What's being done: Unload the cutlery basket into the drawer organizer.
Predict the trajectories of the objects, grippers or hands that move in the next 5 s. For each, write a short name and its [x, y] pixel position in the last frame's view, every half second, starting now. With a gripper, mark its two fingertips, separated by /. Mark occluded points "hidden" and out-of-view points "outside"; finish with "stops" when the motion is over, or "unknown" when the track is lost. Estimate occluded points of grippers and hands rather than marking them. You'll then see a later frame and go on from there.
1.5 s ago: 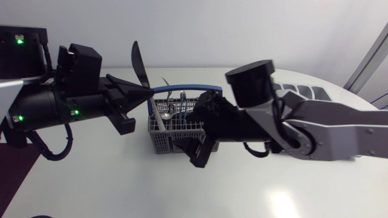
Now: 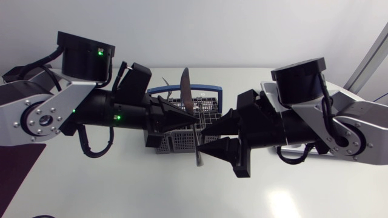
metal table knife: [193, 119] [193, 119] [193, 119] [192, 122] [228, 108] [302, 92] [328, 89] [334, 95] [335, 98] [322, 109] hidden
robot's left gripper: [196, 125]/[197, 126] [198, 126]/[198, 127] [198, 126]/[199, 127] [196, 119]/[202, 126] [183, 107]/[197, 124] [175, 109]/[192, 128] [177, 114]/[194, 134] [178, 117]/[195, 138] [178, 120]/[195, 142] [176, 115]/[193, 137] [166, 115]/[183, 138]
robot's right gripper: [195, 150]/[201, 134] [194, 144]/[197, 135] [190, 141]/[191, 139] [191, 141]/[191, 141] [225, 126]/[225, 126] [294, 107]/[295, 106] [325, 102]/[326, 102] [332, 103]/[333, 103] [331, 108]/[333, 108] [322, 109]/[335, 108] [290, 105]/[302, 99]

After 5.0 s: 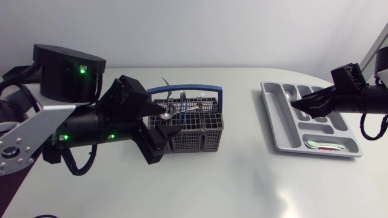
robot's left gripper: [166, 115]/[183, 138] [158, 114]/[174, 135] [158, 115]/[175, 137] stops
robot's right gripper: [290, 105]/[302, 99] [239, 112]/[249, 103] [198, 124]/[210, 113] [187, 123]/[197, 115] [183, 117]/[192, 110] [182, 114]/[189, 109] [180, 115]/[187, 110] [178, 113]/[188, 107] [178, 122]/[188, 117] [176, 116]/[184, 112] [177, 115]/[178, 114]

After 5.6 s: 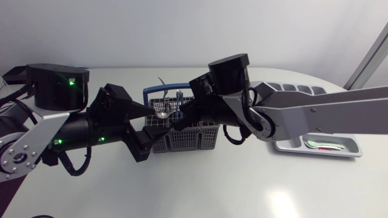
blue chopstick: [181, 114] [197, 90] [260, 79] [292, 101] [291, 113] [286, 122] [283, 127] stops
robot's left gripper: [155, 116]/[172, 137] [158, 118]/[174, 139] [163, 110]/[180, 130] [165, 105]/[182, 125] [167, 110]/[185, 129] [166, 109]/[185, 126] [162, 99]/[184, 114] [168, 107]/[188, 120] [168, 107]/[186, 116] [174, 105]/[182, 109] [178, 107]/[179, 108]
robot's right gripper: [180, 108]/[181, 107] [193, 84]/[194, 83] [262, 69]/[262, 69] [298, 96]/[299, 96] [289, 117]/[290, 117] [285, 115]/[287, 115] [284, 110]/[297, 108] [282, 112]/[295, 110] stops

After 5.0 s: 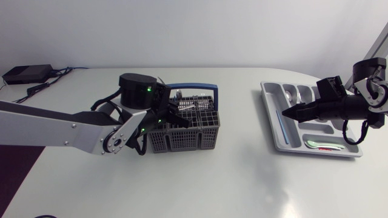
blue chopstick: [176, 112] [177, 111] [173, 104] [180, 107] [196, 119] [201, 120] [210, 121] [220, 121] [235, 121] [255, 118] [275, 115]
robot's left gripper: [178, 107]/[179, 108] [181, 105]/[183, 106] [178, 90]/[180, 91] [181, 87]/[182, 88] [202, 102]/[203, 103] [206, 104]/[207, 104] [204, 104]/[205, 104] [197, 97]/[207, 98] [161, 64]/[178, 61] [147, 83]/[166, 92] [139, 95]/[158, 112]
robot's right gripper: [281, 114]/[293, 112] [279, 114]/[292, 110] [263, 117]/[275, 108] [243, 135]/[249, 120] [216, 145]/[220, 128] [198, 141]/[202, 131] [197, 136]/[199, 133] [199, 136]/[199, 135] [251, 129]/[251, 128] [285, 128]/[286, 128] [286, 122]/[287, 122]

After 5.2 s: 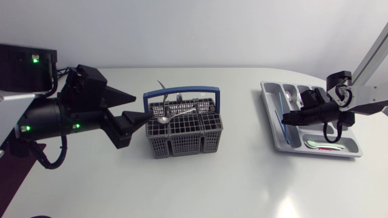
blue chopstick: [283, 114] [277, 122] [274, 126] [274, 125] [274, 125] [274, 125] [274, 125] [274, 125] [274, 125] [274, 125] hidden
small metal spoon: [175, 116] [175, 116] [175, 116] [175, 116] [175, 116] [175, 116] [177, 115] [178, 114] [176, 121] [170, 134] [184, 153]
robot's left gripper: [137, 103]/[155, 123] [137, 109]/[151, 137] [148, 114]/[149, 147] [152, 107]/[146, 134] [159, 113]/[151, 134] [163, 113]/[154, 133] [166, 114]/[156, 132] [169, 116]/[159, 135] [166, 108]/[155, 129] [157, 135]/[144, 157] [173, 169]/[155, 187]
robot's right gripper: [282, 123]/[283, 123] [275, 126]/[281, 126] [269, 130]/[282, 128] [269, 126]/[282, 122] [268, 123]/[282, 118] [269, 123]/[282, 119] [269, 121]/[283, 116] [270, 121]/[284, 115] [272, 119]/[286, 112] [261, 141]/[269, 128] [232, 176]/[231, 152]

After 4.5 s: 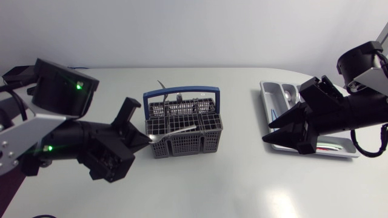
small metal spoon: [170, 134] [184, 153] [198, 172] [206, 181] [208, 184] [212, 194] [240, 185] [284, 164] [317, 148] [319, 146] [319, 145]
robot's left gripper: [157, 135]/[144, 157] [173, 169]/[155, 187] [188, 180]/[169, 197] [194, 179]/[174, 196] [195, 182]/[174, 199] [195, 182]/[175, 200] [200, 128]/[189, 153] [180, 80]/[183, 114] [150, 62]/[162, 92] [136, 61]/[154, 86] [127, 76]/[147, 96]
robot's right gripper: [261, 141]/[269, 128] [232, 176]/[231, 152] [211, 194]/[207, 169] [206, 195]/[203, 183] [204, 192]/[203, 189] [204, 193]/[204, 193] [229, 194]/[229, 194] [281, 164]/[281, 164] [314, 148]/[314, 148] [319, 143]/[319, 143] [318, 145]/[317, 128]

